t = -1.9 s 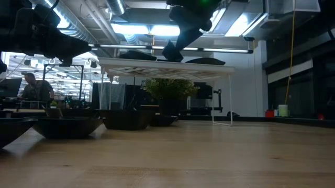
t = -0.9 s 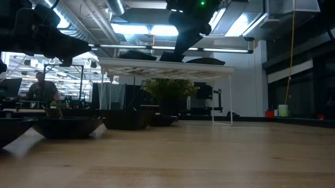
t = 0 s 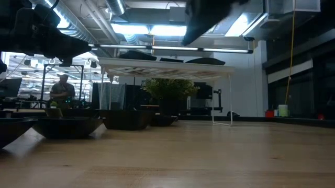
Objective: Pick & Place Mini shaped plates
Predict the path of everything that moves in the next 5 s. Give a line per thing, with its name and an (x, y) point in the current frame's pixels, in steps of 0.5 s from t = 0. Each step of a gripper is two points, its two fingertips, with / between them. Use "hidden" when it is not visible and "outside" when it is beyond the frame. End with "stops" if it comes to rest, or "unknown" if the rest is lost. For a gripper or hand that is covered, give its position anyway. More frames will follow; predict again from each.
robot's right gripper: (185, 43)/(182, 44) (223, 43)/(216, 47) (252, 50)/(241, 56) (252, 48)/(242, 54) (259, 75)/(250, 77) outside outside outside outside outside outside

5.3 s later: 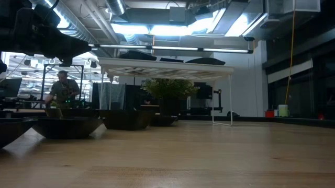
black square mini plate: hidden hidden hidden hidden (309, 84) (278, 55) (219, 18) (172, 14) (169, 38) (171, 52) (171, 58)
robot's right gripper: outside outside outside outside outside (306, 24)/(304, 25) (217, 6)/(216, 6) outside (169, 35)/(169, 35) (172, 51)/(172, 51) (170, 50)/(170, 50)

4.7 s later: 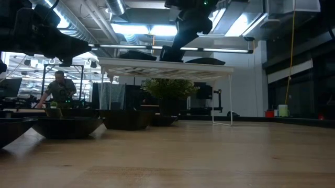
robot's right gripper: (172, 51)/(172, 51) (169, 49)/(169, 49) (167, 21)/(165, 24) outside/(195, 2) (240, 18)/(225, 25) (210, 48)/(202, 47) (192, 65)/(188, 64) (192, 66)/(189, 66) (183, 101)/(179, 95) (165, 110)/(163, 102) (167, 112)/(166, 104)

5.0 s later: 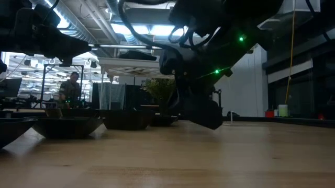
black oval mini plate: (161, 120) (161, 120) (161, 120) (161, 120) (161, 120) (168, 117) (179, 107) (184, 82) (184, 71) (185, 41) (185, 4)
robot's right gripper: (167, 112)/(166, 104) (166, 118)/(166, 111) (164, 122)/(163, 115) (163, 122)/(163, 117) (163, 120)/(163, 120) (171, 119)/(171, 119) (186, 105)/(186, 105) (192, 77)/(192, 77) (193, 64)/(193, 64) (189, 43)/(189, 43) outside

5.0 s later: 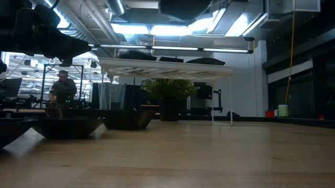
black oval mini plate: (185, 4) (192, 8) (193, 25) (182, 26) (182, 28) (201, 32) (206, 45) (206, 54) (205, 59) (205, 62) (205, 62)
robot's right gripper: outside (199, 3)/(199, 3) (202, 21)/(202, 21) (202, 30)/(202, 29) (185, 29)/(185, 28) (213, 23)/(213, 23) (219, 45)/(218, 45) (216, 53)/(215, 53) (214, 55)/(212, 53) (215, 54)/(212, 52) (217, 36)/(214, 37)

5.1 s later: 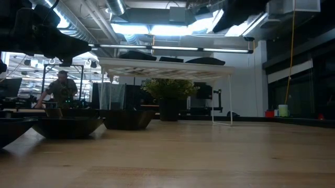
robot's right gripper: (216, 26)/(213, 30) outside/(205, 7) (203, 30)/(196, 33) (202, 37)/(195, 40) (201, 37)/(195, 40) (190, 14)/(182, 23) (148, 55)/(143, 56) (132, 84)/(131, 74) (149, 106)/(142, 86) (138, 115)/(132, 99) (137, 118)/(133, 110)

